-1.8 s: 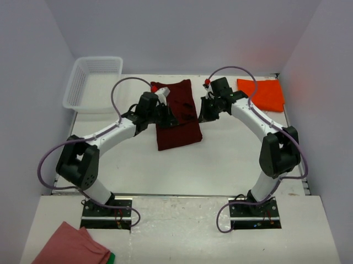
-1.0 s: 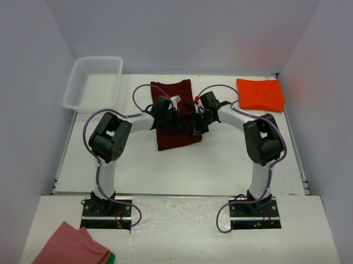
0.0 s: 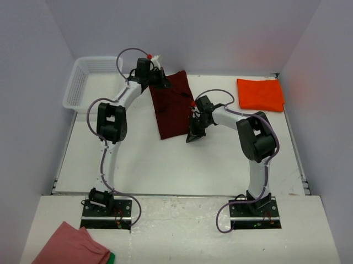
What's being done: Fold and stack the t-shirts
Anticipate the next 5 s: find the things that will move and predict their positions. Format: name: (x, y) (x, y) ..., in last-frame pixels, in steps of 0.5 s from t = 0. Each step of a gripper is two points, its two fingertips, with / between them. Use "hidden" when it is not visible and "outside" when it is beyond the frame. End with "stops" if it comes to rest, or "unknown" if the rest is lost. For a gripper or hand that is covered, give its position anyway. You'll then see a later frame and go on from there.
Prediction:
dark red t-shirt: (174, 106) (174, 106) (175, 106) (176, 106) (176, 111) (177, 118) (178, 121) (177, 123) (178, 125) stops
robot's left gripper: (173, 86)/(173, 86) (170, 103)/(170, 103) (169, 111)/(169, 111) (163, 109)/(163, 109) (158, 111)/(158, 111) (170, 108)/(170, 108) (170, 148)/(170, 148) (166, 153)/(166, 153) (162, 157)/(162, 157) (157, 151)/(159, 151) (152, 151)/(156, 151)
robot's right gripper: (187, 141)/(187, 141) (184, 118)/(184, 118) (194, 124)/(194, 124) (196, 128)/(196, 128) (197, 133)/(197, 133) (196, 144)/(196, 144) (194, 149)/(194, 149) (194, 150)/(194, 150) (195, 153)/(195, 153) (191, 143)/(200, 144) (196, 152)/(207, 154)

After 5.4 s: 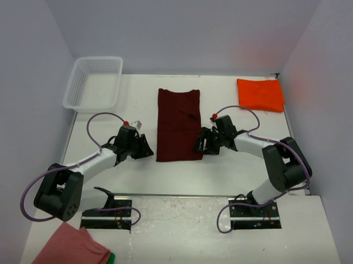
dark red t-shirt: (179, 126) (179, 126) (178, 126) (178, 126) (178, 127) (177, 133) (175, 142) (175, 139) (174, 119) stops
robot's left gripper: (148, 154)/(153, 153) (147, 155)/(151, 154) (149, 154)/(156, 153) (152, 154)/(159, 152) (155, 151)/(161, 149) (158, 158)/(158, 158) (158, 166)/(158, 166) (159, 147)/(159, 147) (151, 105)/(160, 101) (152, 81)/(158, 80) (173, 114)/(173, 114)
robot's right gripper: (193, 150)/(202, 153) (193, 149)/(201, 152) (192, 151)/(196, 153) (194, 153)/(195, 154) (196, 155)/(196, 155) (195, 158)/(195, 158) (197, 166)/(197, 166) (195, 149)/(195, 149) (186, 96)/(199, 99) (197, 99)/(197, 99) (181, 122)/(181, 122)

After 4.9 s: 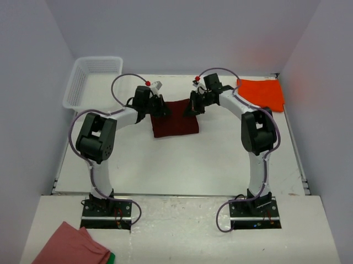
dark red t-shirt: (174, 119) (175, 119) (175, 121) (175, 121) (175, 122) (174, 125) (174, 127) stops
robot's left gripper: (172, 112)/(172, 112) (172, 114)/(172, 114) (170, 108)/(170, 108) (185, 114)/(185, 114) (183, 131)/(183, 131) (179, 136)/(179, 136) (180, 124)/(180, 124) (164, 129)/(164, 129) (162, 131)/(162, 131) (162, 132)/(162, 132) (171, 126)/(171, 126)
robot's right gripper: (183, 116)/(183, 116) (185, 128)/(185, 128) (184, 114)/(196, 116) (192, 110)/(207, 113) (193, 109)/(208, 112) (193, 121)/(207, 124) (187, 122)/(200, 128) (188, 123)/(201, 129) (188, 122)/(200, 129) (188, 123)/(200, 129) (192, 112)/(206, 117)

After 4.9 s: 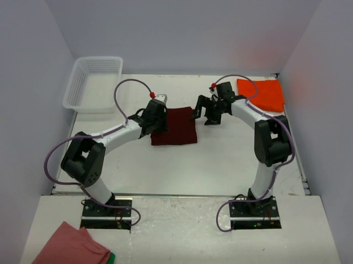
dark red t-shirt: (174, 127) (175, 132) (175, 138) (175, 147) (175, 150) (175, 150) (173, 152) (173, 153) (173, 153) (184, 141) (197, 120)
robot's left gripper: (166, 127)/(167, 127) (175, 137)/(176, 137) (175, 146)/(176, 146) (174, 157)/(174, 157) (175, 160)/(176, 160) (175, 160)/(176, 160) (174, 161)/(174, 161) (174, 162)/(175, 162) (173, 161)/(174, 161) (171, 157)/(173, 158) (172, 162)/(174, 162)
robot's right gripper: (191, 119)/(204, 124) (196, 117)/(210, 121) (198, 130)/(213, 134) (195, 144)/(208, 149) (190, 146)/(202, 150) (191, 148)/(204, 152) (175, 150)/(186, 153) (177, 153)/(181, 154) (180, 154)/(181, 155) (193, 142)/(194, 142) (208, 118)/(209, 117)

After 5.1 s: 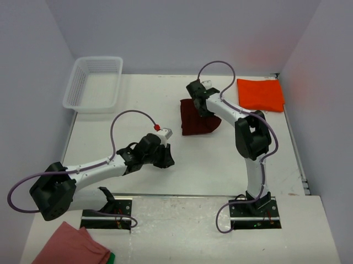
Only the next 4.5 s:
dark red t-shirt: (199, 117) (217, 98) (231, 85) (239, 83) (244, 81) (247, 81) (250, 83) (256, 87) (260, 90) (261, 90)
robot's left gripper: (172, 162)/(174, 163) (173, 165)/(174, 165) (172, 168)/(174, 169) (172, 169)/(174, 169) (172, 169)/(174, 170) (173, 168)/(175, 169) (174, 169)/(176, 170) (176, 169)/(178, 170) (180, 171)/(181, 172) (177, 173)/(179, 173)
robot's right gripper: (210, 115)/(211, 115) (228, 95)/(229, 95) (241, 81)/(241, 81) (247, 84)/(247, 84) (250, 78)/(251, 78) (251, 80)/(252, 80) (258, 80)/(259, 80) (263, 86)/(265, 85) (260, 74)/(277, 71) (236, 96)/(256, 97)

